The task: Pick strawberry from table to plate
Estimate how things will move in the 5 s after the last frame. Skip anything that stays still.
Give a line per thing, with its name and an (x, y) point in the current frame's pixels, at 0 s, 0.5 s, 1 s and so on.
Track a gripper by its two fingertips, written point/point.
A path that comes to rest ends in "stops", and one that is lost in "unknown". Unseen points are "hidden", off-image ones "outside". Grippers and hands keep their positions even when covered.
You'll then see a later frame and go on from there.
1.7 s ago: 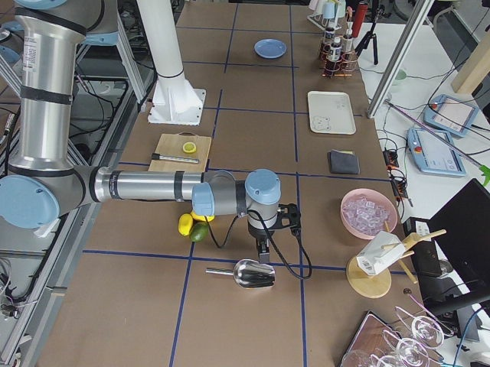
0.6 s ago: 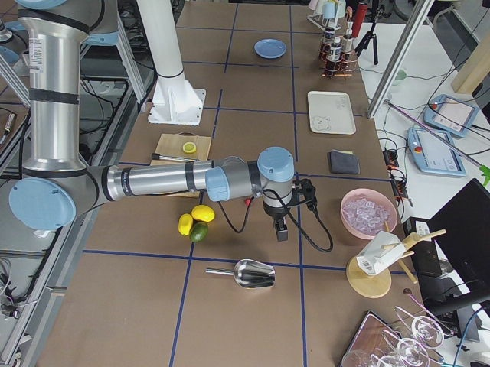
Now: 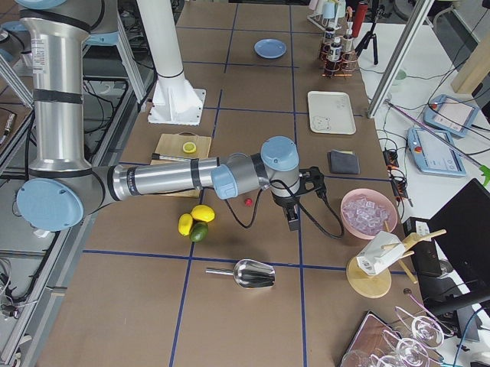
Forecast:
blue plate: (270, 48) (270, 48) (270, 48) (270, 48) (270, 49) (269, 51) (267, 62) (265, 79) (263, 96) (262, 106) (261, 107)
left gripper: outside outside outside (274, 41)/(274, 39) (274, 42)/(274, 40) (273, 43)/(273, 40) (271, 53)/(271, 51) (268, 70)/(268, 68) (265, 87)/(265, 84) (264, 94)/(264, 92) (265, 91)/(265, 88)

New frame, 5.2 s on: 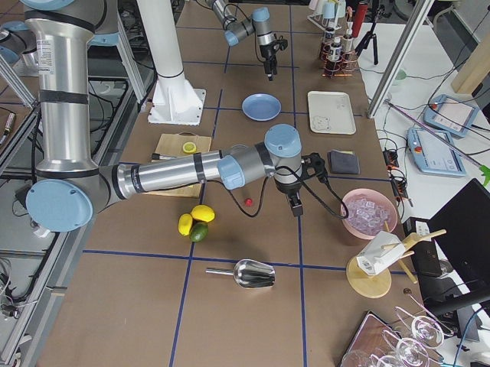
red strawberry: (248, 202) (248, 202) (248, 202) (248, 202) (248, 202) (248, 199) (249, 196) (249, 193) (255, 167) (262, 129) (266, 106)
right gripper: (299, 216)/(296, 211) (293, 194)/(291, 189) (285, 176)/(284, 171) (268, 185)/(267, 181) (260, 204)/(258, 199) (257, 205)/(254, 200) (255, 200)/(253, 196) (253, 195)/(251, 191) (257, 169)/(255, 165) (264, 130)/(263, 126) (267, 107)/(267, 103)
left gripper: (270, 81)/(272, 77) (286, 38)/(287, 35) outside outside outside outside outside outside outside outside outside

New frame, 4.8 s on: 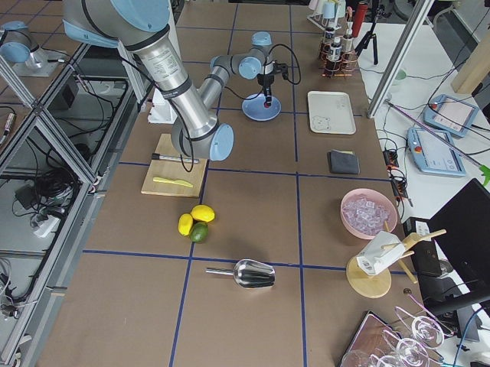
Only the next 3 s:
right gripper: (268, 106)/(268, 102) (264, 108)/(264, 105) (263, 110)/(263, 106) (283, 117)/(283, 113) (308, 128)/(307, 124) (301, 186)/(300, 181) (295, 243)/(293, 238)

